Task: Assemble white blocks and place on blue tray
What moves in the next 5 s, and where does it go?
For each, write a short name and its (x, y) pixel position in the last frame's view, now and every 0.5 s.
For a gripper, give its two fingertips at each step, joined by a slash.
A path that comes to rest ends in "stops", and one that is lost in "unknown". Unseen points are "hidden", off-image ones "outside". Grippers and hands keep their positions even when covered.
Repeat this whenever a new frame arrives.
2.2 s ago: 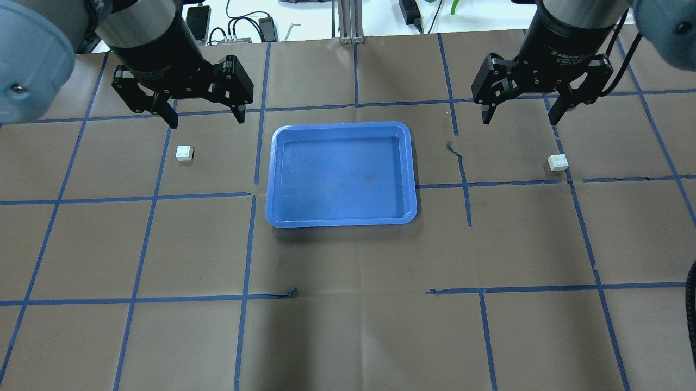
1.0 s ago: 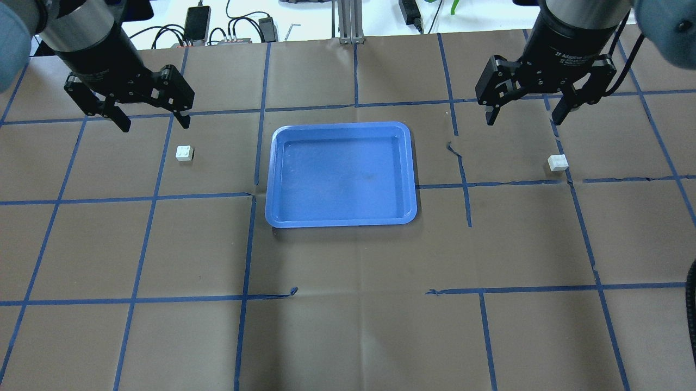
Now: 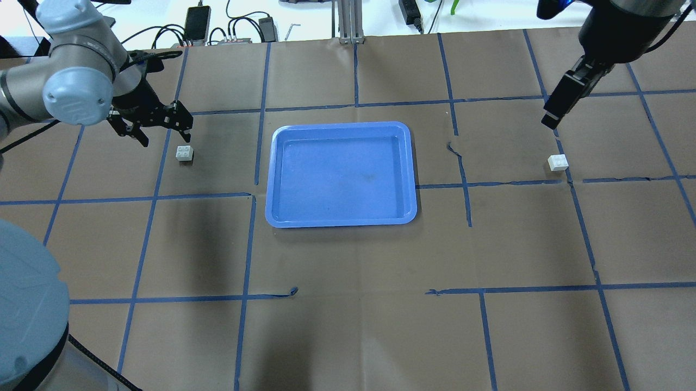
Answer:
small white block: (185, 153) (185, 153) (191, 149) (197, 145) (203, 141) (276, 138) (317, 159) (331, 176) (332, 184) stops
small white block: (558, 163) (558, 163) (558, 163) (558, 163) (558, 163) (558, 163) (558, 163) (558, 163) (556, 160) (545, 149) (530, 135)
robot's left gripper: (147, 142)/(186, 138) (162, 145)/(197, 144) (169, 152)/(200, 152) (179, 152)/(192, 152) (201, 142)/(214, 144) (267, 136)/(277, 144) (318, 154)/(321, 166) (331, 168)/(330, 181) (331, 178)/(331, 191) (331, 180)/(332, 193) (328, 163)/(332, 190)
robot's right gripper: (549, 124)/(579, 93) (605, 113)/(601, 73) (613, 117)/(600, 79) (601, 141)/(589, 106) (582, 162)/(570, 129) (571, 173)/(559, 141) (567, 175)/(556, 143) (566, 173)/(556, 142) (562, 167)/(555, 147) (558, 156)/(554, 144) (548, 138)/(545, 125)

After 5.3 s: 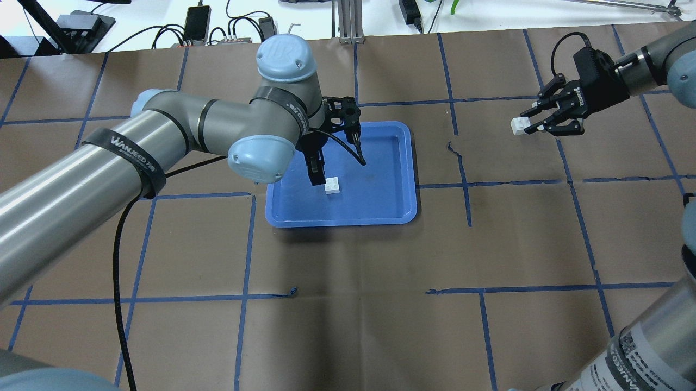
small white block: (520, 126) (465, 124) (407, 133) (376, 158) (355, 177) (353, 179) (348, 181) (346, 185) stops
robot's left gripper: (315, 152)/(320, 180) (262, 140)/(269, 169) (202, 124)/(226, 160) (152, 109)/(201, 125) (140, 109)/(198, 102) (153, 113)/(210, 100) (157, 117)/(215, 106) (157, 119)/(214, 108) (156, 119)/(214, 109) (155, 119)/(213, 108) (150, 120)/(209, 110)
robot's right gripper: (525, 131)/(522, 118) (471, 129)/(468, 116) (410, 138)/(409, 125) (370, 167)/(370, 154) (358, 183)/(358, 170) (356, 184)/(357, 171) (351, 185)/(352, 173) (350, 189)/(352, 177) stops

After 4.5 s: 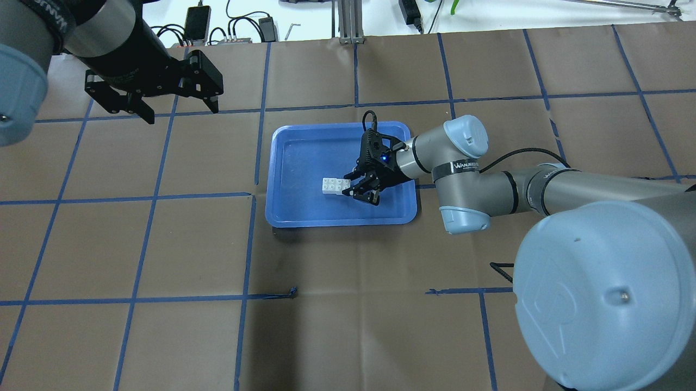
robot's right gripper: (345, 192)/(347, 179) (345, 190)/(346, 178) (345, 191)/(347, 178) (345, 191)/(347, 178) (345, 193)/(347, 176) (345, 187)/(352, 164) (362, 163)/(381, 137) (393, 151)/(423, 132) (446, 129)/(485, 119) (480, 104)/(533, 104) (483, 118)/(543, 118)

